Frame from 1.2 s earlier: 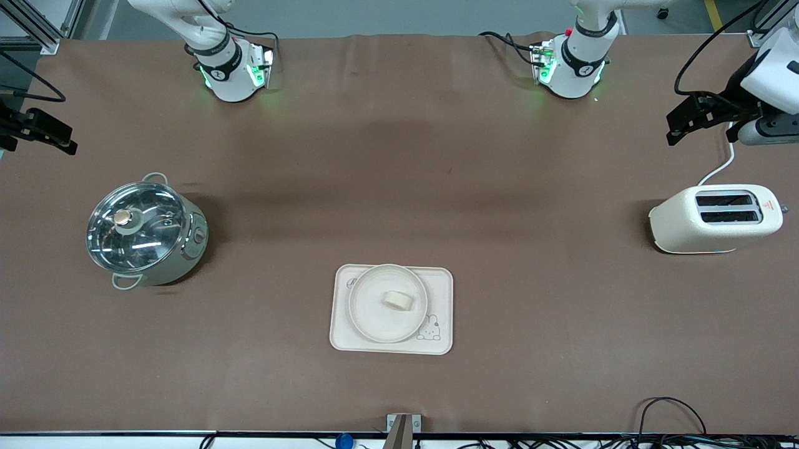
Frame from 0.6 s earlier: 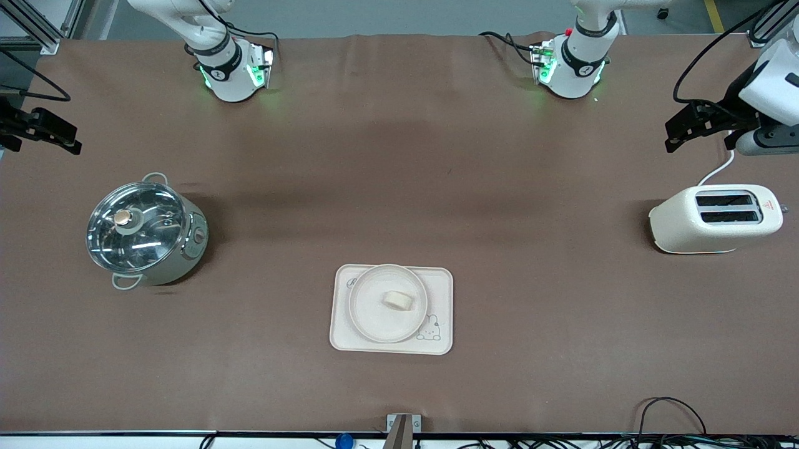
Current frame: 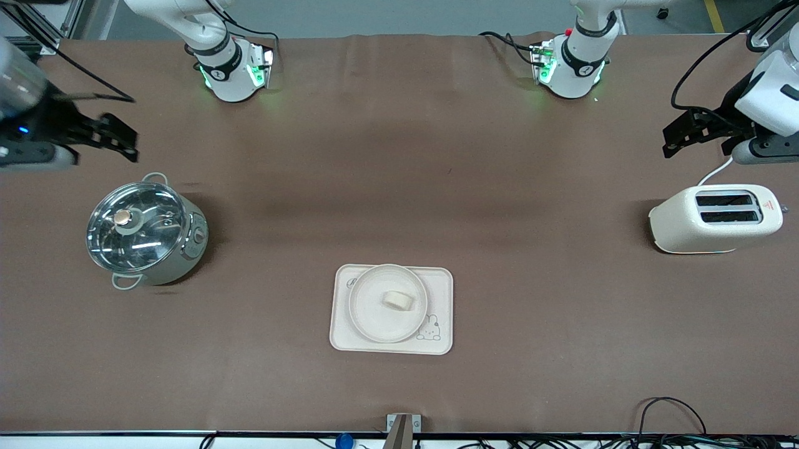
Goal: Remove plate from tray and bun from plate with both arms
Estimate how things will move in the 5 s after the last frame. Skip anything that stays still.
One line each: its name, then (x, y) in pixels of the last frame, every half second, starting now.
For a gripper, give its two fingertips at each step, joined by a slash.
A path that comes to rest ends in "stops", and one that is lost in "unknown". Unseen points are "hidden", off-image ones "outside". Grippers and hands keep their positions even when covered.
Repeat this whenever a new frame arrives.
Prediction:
round cream plate: (388, 303) (388, 303) (388, 303) (388, 303) (388, 303) (388, 303) (388, 303) (392, 305) (397, 307) (396, 278) (393, 237)
small pale bun: (398, 301) (398, 301) (398, 301) (398, 301) (398, 301) (398, 301) (398, 301) (402, 302) (407, 303) (405, 274) (402, 233)
robot's left gripper: (667, 154)/(720, 152) (668, 160)/(721, 157) (665, 170)/(717, 166) (663, 173)/(715, 169) (660, 175)/(711, 172) (660, 180)/(711, 177) (659, 182)/(710, 179) (659, 182)/(710, 179) (661, 180)/(713, 178) (595, 177)/(643, 167) (511, 201)/(549, 183)
robot's right gripper: (81, 161)/(135, 158) (214, 244)/(252, 244) (279, 268)/(313, 269) (310, 274)/(343, 274) (326, 290)/(356, 296) (335, 289)/(365, 297) (348, 292)/(365, 296) (356, 298)/(357, 299) (360, 298)/(361, 298) (358, 274)/(359, 275) (358, 227)/(359, 227)

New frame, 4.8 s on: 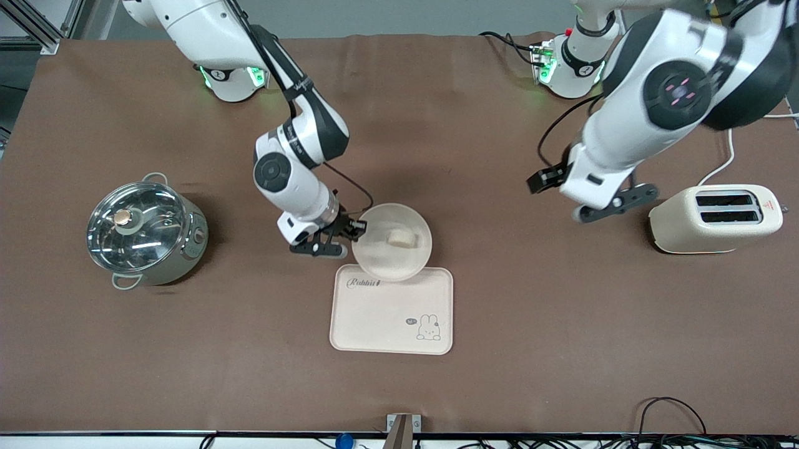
small pale bun: (401, 238) (404, 223) (402, 224) (401, 224) hidden hidden hidden (518, 262) (557, 268) stops
robot's left gripper: (536, 189)/(578, 174) (460, 229)/(489, 205) (423, 241)/(442, 213) (394, 243)/(408, 216) (383, 236)/(397, 215) (388, 230)/(393, 223) (399, 239)/(401, 235) (511, 269)/(513, 265) (557, 276)/(560, 271) (563, 289)/(578, 267) (610, 268)/(647, 246)
robot's right gripper: (354, 238)/(356, 238) (357, 221)/(362, 221) (345, 221)/(373, 220) (267, 227)/(301, 228) (186, 234)/(219, 235) (114, 210)/(153, 213) (81, 186)/(124, 189) (63, 177)/(109, 180) (30, 139)/(82, 142) (4, 132)/(57, 136) (3, 139)/(56, 143)

